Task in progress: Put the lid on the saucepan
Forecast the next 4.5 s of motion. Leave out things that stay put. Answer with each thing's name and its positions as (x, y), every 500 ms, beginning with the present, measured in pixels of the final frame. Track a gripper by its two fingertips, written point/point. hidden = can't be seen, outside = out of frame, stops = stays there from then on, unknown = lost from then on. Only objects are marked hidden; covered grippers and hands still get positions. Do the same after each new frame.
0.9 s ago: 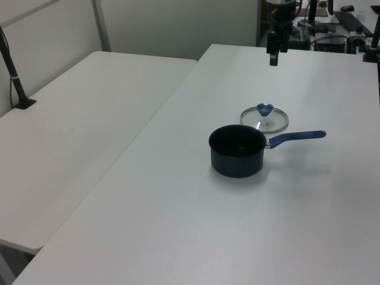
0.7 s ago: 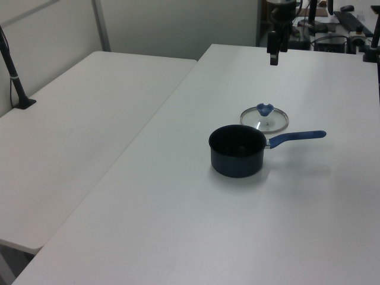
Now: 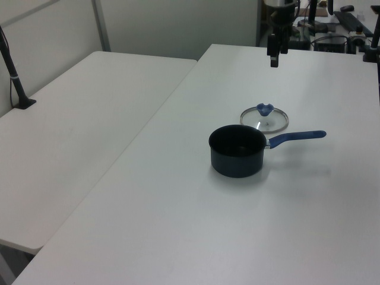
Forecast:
glass lid with blue knob: (264, 119) (264, 119) (264, 119) (264, 119) (264, 118) (258, 112) (249, 114) (242, 131) (237, 137) (237, 140)
gripper: (284, 55)/(275, 67) (280, 73)/(274, 86) (272, 94)/(267, 108) (269, 101)/(265, 113) (268, 106)/(265, 116) (263, 98)/(260, 106) (252, 103)/(249, 113) (247, 118)/(243, 129) (242, 125)/(237, 136) (241, 108)/(233, 124)

